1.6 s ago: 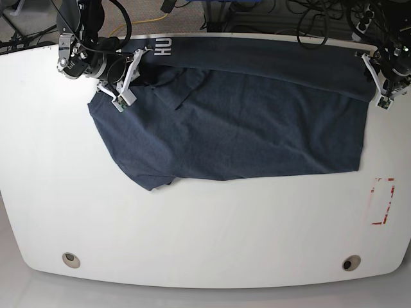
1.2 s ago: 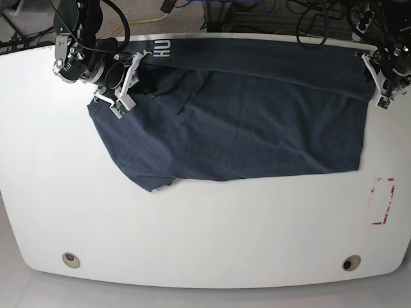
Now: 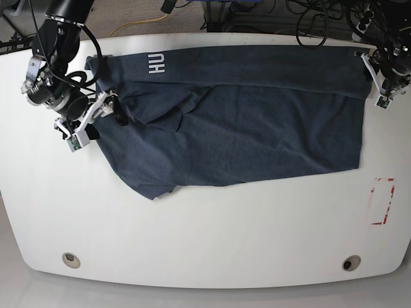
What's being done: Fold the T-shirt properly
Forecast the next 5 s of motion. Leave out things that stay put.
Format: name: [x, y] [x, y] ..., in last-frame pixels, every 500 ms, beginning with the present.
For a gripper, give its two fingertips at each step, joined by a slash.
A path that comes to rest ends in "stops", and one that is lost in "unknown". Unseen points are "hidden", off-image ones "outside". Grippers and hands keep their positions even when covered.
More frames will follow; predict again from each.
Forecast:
robot's left gripper: [381, 88]/[369, 82] [361, 85]/[349, 78] [359, 82]/[348, 76] stops
robot's right gripper: [125, 125]/[100, 136] [128, 94]/[120, 97] [111, 88]/[107, 89] [100, 96]/[90, 100] [141, 124]/[124, 132] [165, 129]/[148, 141] [178, 120]/[164, 131] [174, 132]/[174, 132] [156, 154]/[155, 154] [158, 158]/[141, 165] [123, 179]/[106, 182]

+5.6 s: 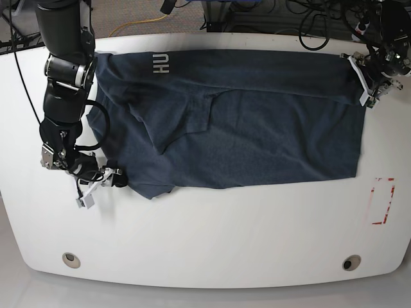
dark blue T-shirt: [226, 118] [228, 117] [230, 116] [230, 115] [230, 115] [229, 115] [228, 119] [225, 126] [232, 115] [239, 104] [245, 99]
robot's left gripper: [359, 82]/[348, 76] [364, 82]/[352, 77] [404, 124]/[384, 121] [393, 164]/[371, 163] [368, 165]/[348, 166] [353, 176]/[335, 179] [344, 176]/[343, 177] [349, 183]/[348, 183] [357, 170]/[355, 169] [368, 136]/[366, 136] [376, 122]/[375, 121]
robot's right gripper: [124, 185]/[112, 183] [135, 180]/[129, 180] [134, 178]/[133, 178] [135, 177]/[135, 177] [133, 175]/[132, 175] [133, 174]/[132, 173] [132, 176]/[132, 176] [117, 195]/[117, 195] [112, 188]/[111, 189] [108, 145]/[108, 145] [121, 123]/[120, 124]

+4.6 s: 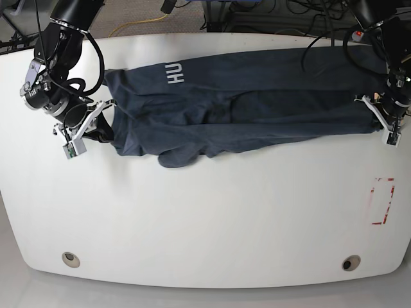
dark blue T-shirt: [241, 101] [246, 99] [249, 98] [249, 98] [241, 105] [229, 118] [227, 119] [233, 102] [235, 92] stops
robot's left gripper: [377, 131]/[375, 131] [376, 122]/[375, 121] [377, 119]/[375, 118] [377, 119]/[375, 118] [367, 146]/[365, 145] [360, 176]/[358, 175] [360, 163]/[359, 162] [370, 129]/[368, 128] [370, 102]/[364, 99] [380, 103]/[364, 94] [383, 110]/[366, 105]
robot's right gripper: [110, 138]/[109, 138] [127, 125]/[125, 126] [153, 144]/[136, 152] [175, 142]/[162, 147] [142, 174]/[142, 174] [113, 190]/[112, 190] [109, 182]/[109, 182] [122, 141]/[121, 141] [131, 103]/[131, 103] [129, 96]/[114, 104] [151, 115]/[135, 124]

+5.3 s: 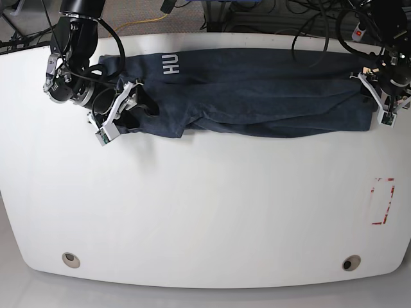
dark blue T-shirt: [236, 92] [236, 92] [235, 91] [233, 90] [231, 85] [231, 85] [231, 87] [229, 96] [226, 101] stops
robot's left gripper: [384, 111]/[367, 106] [376, 100]/[360, 97] [375, 97]/[360, 94] [375, 96]/[359, 92] [369, 101]/[353, 96] [369, 101]/[353, 96] [369, 101]/[354, 96] [368, 101]/[353, 96] [393, 112]/[373, 110] [378, 100]/[359, 102] [364, 106]/[348, 108]
robot's right gripper: [154, 116]/[137, 125] [139, 122]/[121, 129] [149, 121]/[132, 126] [138, 127]/[137, 128] [130, 97]/[129, 97] [129, 97]/[110, 103] [155, 86]/[143, 91] [139, 111]/[130, 113] [135, 115]/[126, 117] stops

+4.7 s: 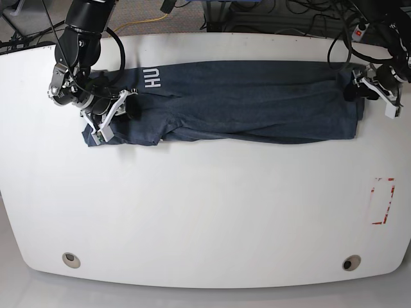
dark blue T-shirt: [225, 102] [226, 101] [222, 102] [221, 103] [226, 103] [227, 103] [227, 103] [227, 103] [224, 107] [210, 108] [199, 108]
robot's left gripper: [369, 103]/[350, 104] [355, 106]/[352, 107] [356, 122]/[351, 120] [331, 122]/[326, 120] [376, 111]/[368, 109] [388, 114]/[369, 113] [362, 114]/[346, 114] [348, 107]/[345, 108] [331, 116]/[328, 115] [268, 127]/[265, 125] [259, 128]/[244, 119]

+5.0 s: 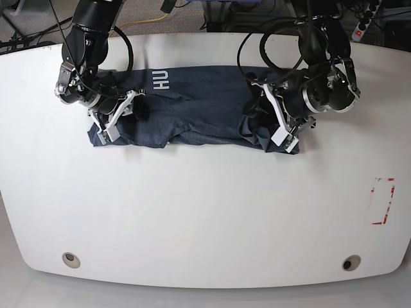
dark blue T-shirt: [199, 108] [198, 107] [198, 107] [197, 106] [196, 106] [199, 106] [194, 110] [207, 112] [223, 112] [225, 111] [227, 111]
robot's left gripper: [259, 128]/[244, 119] [242, 141]/[222, 129] [293, 137]/[273, 125] [287, 120]/[277, 115] [287, 119]/[278, 114] [287, 119]/[277, 114] [272, 114]/[262, 109] [256, 114]/[246, 108] [256, 114]/[246, 109] [263, 125]/[253, 120] [317, 124]/[307, 122]
robot's right gripper: [144, 116]/[135, 118] [144, 116]/[134, 118] [145, 120]/[133, 124] [116, 133]/[93, 136] [104, 116]/[85, 111] [135, 119]/[118, 116] [119, 128]/[117, 128] [166, 136]/[164, 137] [206, 126]/[203, 128] [223, 118]/[205, 132] [243, 114]/[226, 130]

